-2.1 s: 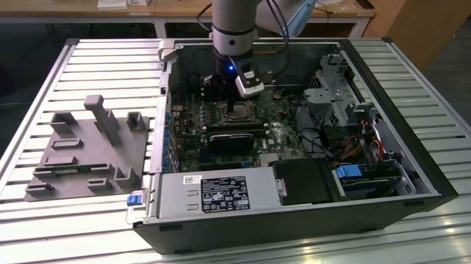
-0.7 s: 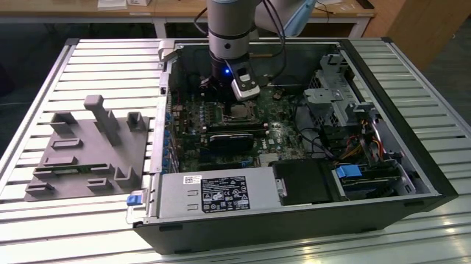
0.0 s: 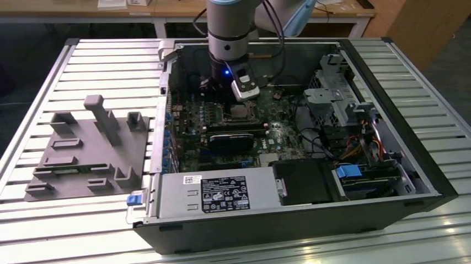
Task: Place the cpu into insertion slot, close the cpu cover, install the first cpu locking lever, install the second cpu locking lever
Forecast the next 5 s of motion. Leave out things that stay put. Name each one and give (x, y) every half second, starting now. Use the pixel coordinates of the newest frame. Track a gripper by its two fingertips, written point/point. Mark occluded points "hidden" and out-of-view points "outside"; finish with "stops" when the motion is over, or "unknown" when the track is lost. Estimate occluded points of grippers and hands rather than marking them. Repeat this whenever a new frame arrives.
gripper: (229, 113)/(228, 113) (228, 113)/(228, 113) (228, 113)/(228, 113) (228, 112)/(228, 112) (229, 111)/(229, 111) (234, 111)/(234, 111) (238, 111)/(238, 111) (239, 109)/(239, 109) (239, 106)/(239, 106) stops

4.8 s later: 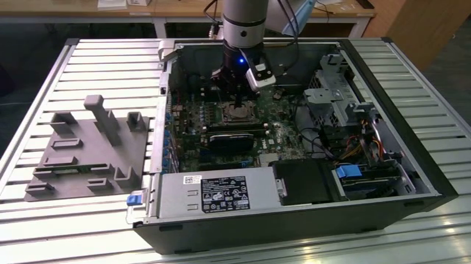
gripper: (239, 105)/(239, 105) (239, 105)/(239, 105) (239, 105)/(239, 105) (236, 105)/(236, 105) (231, 105)/(231, 105) (226, 105)/(226, 105) (221, 106)/(221, 106) (220, 106)/(220, 106) (220, 105)/(220, 105) (220, 103)/(220, 103) (220, 100)/(220, 100)

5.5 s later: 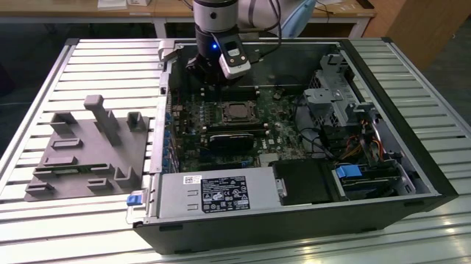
gripper: (220, 97)/(220, 97) (220, 96)/(220, 96) (219, 95)/(219, 95) (217, 94)/(217, 94) (215, 92)/(215, 92) (214, 91)/(214, 91) (213, 91)/(213, 91) (211, 89)/(211, 89) stops

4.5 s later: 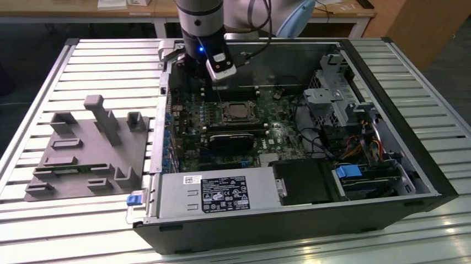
metal cpu locking lever: (219, 93) (219, 93) (219, 93) (219, 93) (222, 93) (226, 93) (230, 94) (234, 96) stops
gripper: (211, 87)/(211, 87) (211, 86)/(211, 86) (211, 86)/(211, 86) (214, 86)/(214, 86) (219, 86)/(219, 86) (226, 86)/(226, 86) (233, 86)/(233, 86) (239, 86)/(239, 86) (240, 86)/(240, 86) stops

